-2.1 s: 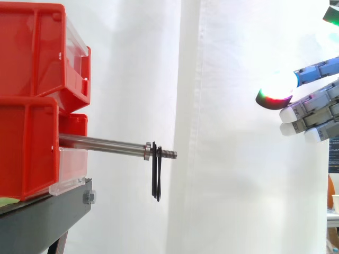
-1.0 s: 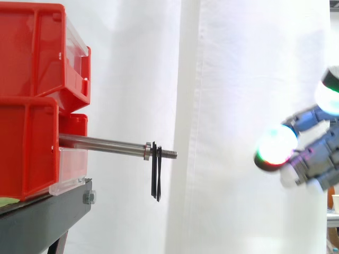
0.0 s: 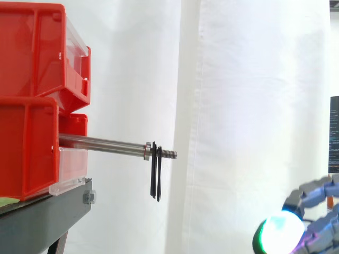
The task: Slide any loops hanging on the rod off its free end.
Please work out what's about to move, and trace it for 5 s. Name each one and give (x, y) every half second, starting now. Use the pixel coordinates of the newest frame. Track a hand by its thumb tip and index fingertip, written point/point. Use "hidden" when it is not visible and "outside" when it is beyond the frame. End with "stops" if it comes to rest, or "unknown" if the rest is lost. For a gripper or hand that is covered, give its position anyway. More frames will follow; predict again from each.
robot hand with glowing fingertips: (338, 207)/(277, 240) (330, 215)/(262, 243) (315, 230)/(245, 248) (298, 250)/(228, 253) (275, 253)/(208, 253) (248, 253)/(181, 253) (225, 253)/(156, 253) (195, 253)/(120, 253) (195, 249)/(123, 251) (191, 225)/(128, 237) (186, 213)/(127, 229)

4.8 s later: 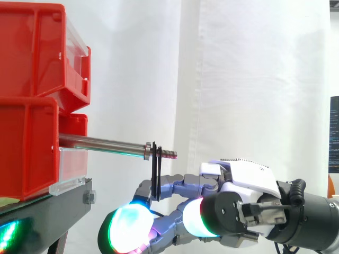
robot hand with glowing fingertips: (189, 218)/(129, 233) (182, 206)/(125, 224) (176, 197)/(119, 217) (172, 188)/(115, 211) (173, 184)/(128, 206) (172, 185)/(133, 206) (171, 184)/(133, 205) (163, 184)/(136, 205) (160, 180)/(138, 200) (160, 182)/(139, 202) (161, 183)/(140, 203)

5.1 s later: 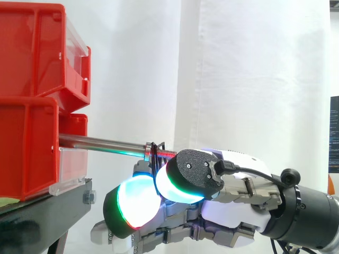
black loop: (155, 169) (159, 165) (165, 174) (180, 178) (206, 171) (233, 165) (241, 159) (237, 151) (239, 147) (243, 145) (246, 141)
black loop: (157, 170) (161, 168) (168, 174) (182, 176) (209, 170) (236, 163) (245, 157) (241, 150) (243, 145) (247, 142) (249, 139)
black loop: (160, 170) (164, 168) (170, 172) (185, 173) (212, 167) (239, 161) (248, 156) (245, 148) (247, 141) (254, 137) (261, 134)
steel rod with threaded end: (115, 147) (115, 147) (117, 149) (118, 152) (118, 154) (119, 156) stops
robot hand with glowing fingertips: (162, 184)/(140, 204) (167, 180)/(145, 199) (175, 187)/(153, 208) (192, 190)/(170, 212) (220, 182)/(197, 204) (248, 174)/(224, 195) (257, 167)/(233, 189) (252, 156)/(232, 179) (253, 151)/(231, 171) (257, 153)/(231, 168) (260, 156)/(231, 168)

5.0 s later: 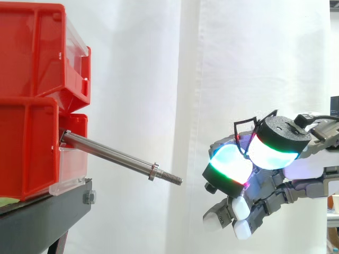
black loop: (246, 141) (229, 149) (229, 147) (231, 153) (228, 152) (226, 148) (228, 151) (234, 165) (254, 165) (269, 157) (257, 143)
black loop: (249, 139) (223, 156) (222, 152) (233, 161) (228, 207) hidden hidden hidden hidden hidden hidden
black loop: (261, 134) (238, 139) (233, 144) (243, 168) (249, 217) hidden hidden hidden hidden hidden hidden
robot hand with glowing fingertips: (260, 156)/(231, 168) (245, 141)/(231, 169) (246, 143)/(231, 169) (249, 148)/(230, 170) (246, 144)/(229, 168) (243, 143)/(229, 168) (245, 147)/(230, 172) (250, 161)/(238, 186) (269, 161)/(259, 185) (283, 152)/(275, 176) (271, 139)/(261, 162)

